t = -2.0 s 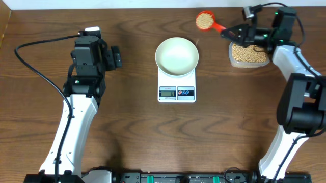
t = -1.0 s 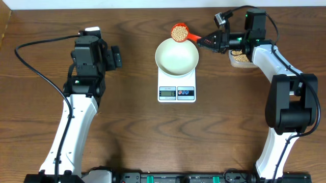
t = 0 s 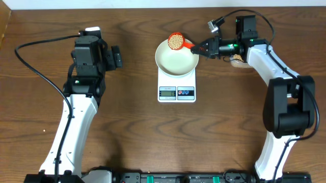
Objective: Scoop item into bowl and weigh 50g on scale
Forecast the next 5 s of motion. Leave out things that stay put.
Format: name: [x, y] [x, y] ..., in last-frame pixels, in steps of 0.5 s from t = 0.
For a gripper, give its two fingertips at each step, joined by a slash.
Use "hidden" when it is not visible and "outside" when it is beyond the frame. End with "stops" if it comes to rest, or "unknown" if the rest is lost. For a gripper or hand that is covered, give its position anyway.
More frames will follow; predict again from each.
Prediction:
red measuring scoop: [180, 42] [182, 53] [181, 50] [183, 48] [184, 45] [182, 46] [180, 47] [179, 48] [188, 40] [198, 32] [220, 28]
robot's right gripper: [191, 50]/[191, 50] [192, 60]/[192, 60] [190, 59]/[190, 59] [192, 54]/[192, 54] [193, 52]/[193, 52] [190, 52]/[190, 52] [188, 54]/[188, 54] [187, 55]/[187, 55] [188, 56]/[188, 56] [194, 46]/[194, 46] [238, 38]/[238, 38]

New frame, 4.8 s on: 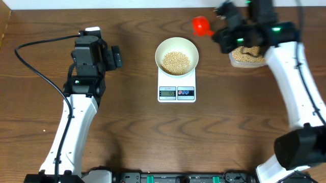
red measuring scoop: [204, 27] [244, 28] [268, 26] [259, 36] [254, 42] [249, 46] [247, 48] [250, 45] [252, 41] [246, 31] [208, 35]
robot's right gripper: [217, 37]/[217, 37] [265, 40]/[265, 40] [274, 34]/[274, 34] [261, 45]/[261, 45] [259, 49]/[259, 49] [254, 54]/[254, 54] [250, 55]/[250, 55] [266, 56]/[266, 56] [263, 50]/[263, 50] [256, 42]/[256, 42] [220, 44]/[220, 44]

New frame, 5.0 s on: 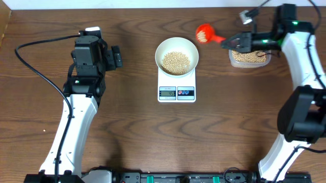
red measuring scoop: [208, 35] [192, 47] [182, 54] [182, 54] [180, 48] stops
robot's right gripper: [220, 44]/[220, 44] [196, 55]/[196, 55] [190, 62]/[190, 62] [190, 59]/[190, 59] [190, 53]/[190, 53] [188, 55]/[188, 55] [188, 54]/[188, 54] [190, 53]/[190, 53] [189, 53]/[189, 53] [191, 53]/[191, 53] [192, 55]/[192, 55]

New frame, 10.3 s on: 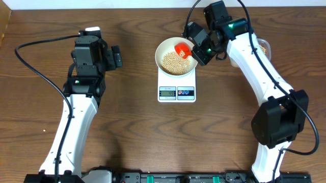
red measuring scoop: [184, 50] [185, 47] [186, 45] [184, 48] [183, 50] [185, 49] [185, 47] [185, 45] [185, 41] [185, 40] [216, 27]
robot's right gripper: [193, 56]/[193, 56] [196, 53]/[196, 53] [198, 51]/[198, 51] [192, 54]/[192, 54] [194, 55]/[194, 55] [193, 56]/[193, 56] [192, 55]/[192, 55] [197, 50]/[197, 50] [198, 47]/[198, 47] [199, 46]/[199, 46] [236, 35]/[236, 35]

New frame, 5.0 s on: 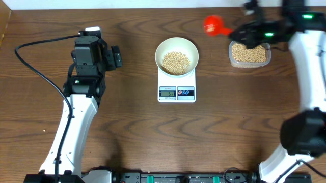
red measuring scoop: [216, 27] [251, 36] [266, 41] hidden [214, 21] [180, 39] [181, 47] [179, 49] [178, 51] [176, 53] [173, 57]
robot's right gripper: [236, 35]/[236, 35] [273, 45]/[273, 45] [270, 48]/[270, 48] [266, 43]/[266, 43] [218, 29]/[218, 29] [190, 48]/[190, 48] [191, 53]/[191, 53] [188, 55]/[188, 55] [187, 56]/[187, 56] [185, 59]/[185, 59] [182, 63]/[182, 63]

